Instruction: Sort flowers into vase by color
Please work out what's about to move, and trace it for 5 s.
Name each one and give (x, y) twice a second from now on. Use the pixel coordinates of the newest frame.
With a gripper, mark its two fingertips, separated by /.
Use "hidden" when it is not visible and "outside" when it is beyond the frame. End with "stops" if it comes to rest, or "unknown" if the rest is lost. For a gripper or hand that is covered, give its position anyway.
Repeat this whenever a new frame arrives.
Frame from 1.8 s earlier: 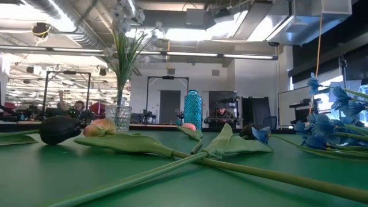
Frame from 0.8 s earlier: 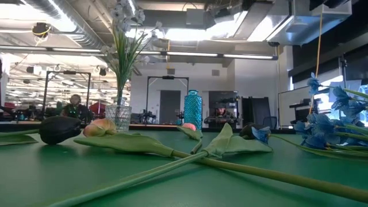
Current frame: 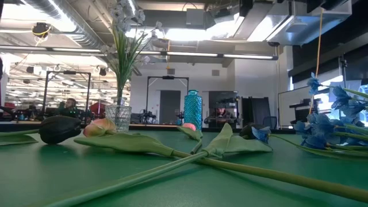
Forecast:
sparse blue flower bunch: hidden hidden hidden (217, 7) (212, 13) (204, 22) (198, 31) (196, 41) (194, 54) (194, 60) (194, 60)
robot's left gripper: outside outside outside outside (137, 14)/(139, 12) (111, 38)/(112, 38) (112, 49)/(112, 48) stops
robot's right gripper: outside outside outside (218, 9)/(218, 10) (200, 27)/(200, 27) (196, 54)/(196, 55) (190, 63)/(191, 63) (190, 74)/(192, 75) (195, 75)/(199, 78) (227, 64)/(229, 71) (289, 57)/(283, 76)

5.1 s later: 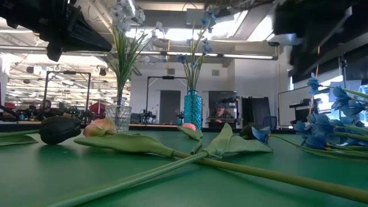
dense blue flower bunch: (339, 129) (339, 129) (339, 129) (338, 131) (320, 86) (294, 32) (255, 3) (221, 4) (205, 14) (200, 29) (197, 40)
robot's left gripper: (112, 49)/(112, 49) (113, 46)/(113, 46) (114, 43)/(114, 43) (114, 43)/(114, 43) (113, 42)/(113, 42) (113, 40)/(113, 40) (117, 44)/(117, 44) (117, 43)/(117, 43) (119, 45)/(119, 45) stops
robot's right gripper: (311, 50)/(302, 73) outside outside outside outside (282, 20)/(282, 20) outside outside (204, 12)/(204, 12) (204, 25)/(204, 25) (196, 41)/(196, 41)

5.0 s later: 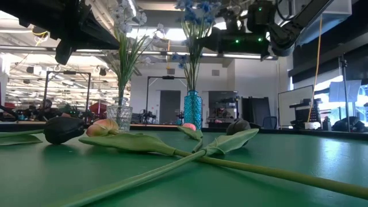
dense blue flower bunch: (197, 40) (195, 58) (197, 65) stops
black tulip: (36, 133) (36, 133) (36, 133) (36, 133) (36, 133) (36, 133) (36, 133) (36, 133) (35, 133) (42, 113) (87, 37)
robot's left gripper: (120, 47)/(120, 47) (120, 47)/(120, 47) (120, 47)/(120, 47) (120, 47)/(120, 47) (120, 48)/(120, 47) (105, 54)/(105, 54) (24, 76)/(24, 76) outside outside outside outside
robot's right gripper: (196, 41)/(196, 41) (196, 61)/(196, 61) (197, 69)/(197, 69) (202, 60)/(205, 61) (213, 54)/(218, 55) (233, 46)/(237, 49) (235, 50)/(239, 54) (235, 50)/(238, 53) (235, 50)/(238, 53) (235, 49)/(238, 53) (233, 13)/(229, 24)

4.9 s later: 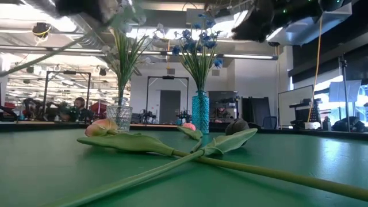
black tulip: (78, 40) (125, 26) (172, 11) (201, 3) (201, 3) (203, 3) (207, 3) (211, 3) (227, 14) (241, 23) (232, 21)
robot's left gripper: (111, 23)/(111, 23) outside outside outside outside outside outside outside outside (145, 4)/(145, 4) (144, 32)/(144, 32)
robot's right gripper: (232, 28)/(232, 35) outside outside outside outside outside/(196, 3) (195, 4)/(195, 5) outside (224, 21)/(224, 21) (236, 41)/(236, 41) (221, 45)/(221, 45)

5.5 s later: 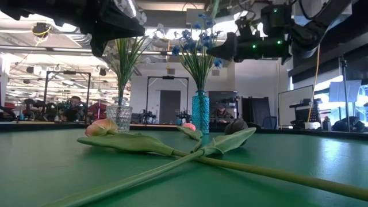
sparse blue flower bunch: (198, 60) (198, 61) (198, 61) (198, 61) (198, 61) (195, 62) (193, 62) (198, 60) (202, 59) (205, 59) (206, 59)
dense blue flower bunch: (199, 64) (199, 64) (198, 64) (198, 64) (198, 64) (194, 66) (193, 67) (199, 65) (202, 64) (205, 64) (206, 63)
black tulip: (214, 23) (212, 28) (210, 33) (208, 37) (206, 36) (197, 46) (193, 55) (197, 59) (200, 58) (204, 57) (206, 56)
robot's right gripper: (207, 52)/(207, 52) (205, 59)/(205, 59) (205, 60)/(205, 60) (205, 64)/(205, 64) (202, 61)/(202, 61) (198, 66)/(198, 66) (196, 82)/(196, 82) (198, 80)/(200, 80) (207, 72)/(210, 73) (215, 68)/(218, 70) (231, 54)/(233, 57)

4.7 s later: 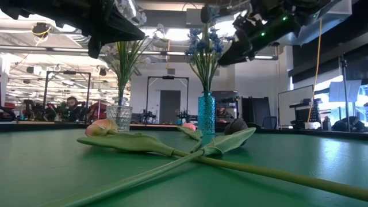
robot's left gripper: (144, 37)/(144, 37) (144, 33)/(144, 33) (132, 21)/(132, 21) (130, 30)/(130, 30) (141, 16)/(141, 16) (155, 57)/(161, 25) (170, 124)/(186, 119) (160, 165)/(180, 166) (149, 188)/(151, 188) (141, 79)/(141, 79) outside
robot's right gripper: (219, 61)/(222, 63) (237, 50)/(237, 56) (251, 14)/(245, 26) (263, 4)/(252, 22) (255, 18)/(250, 33) (248, 14)/(246, 30) (244, 9)/(244, 27) (244, 10)/(244, 27) (244, 10)/(243, 27) outside/(243, 14) outside

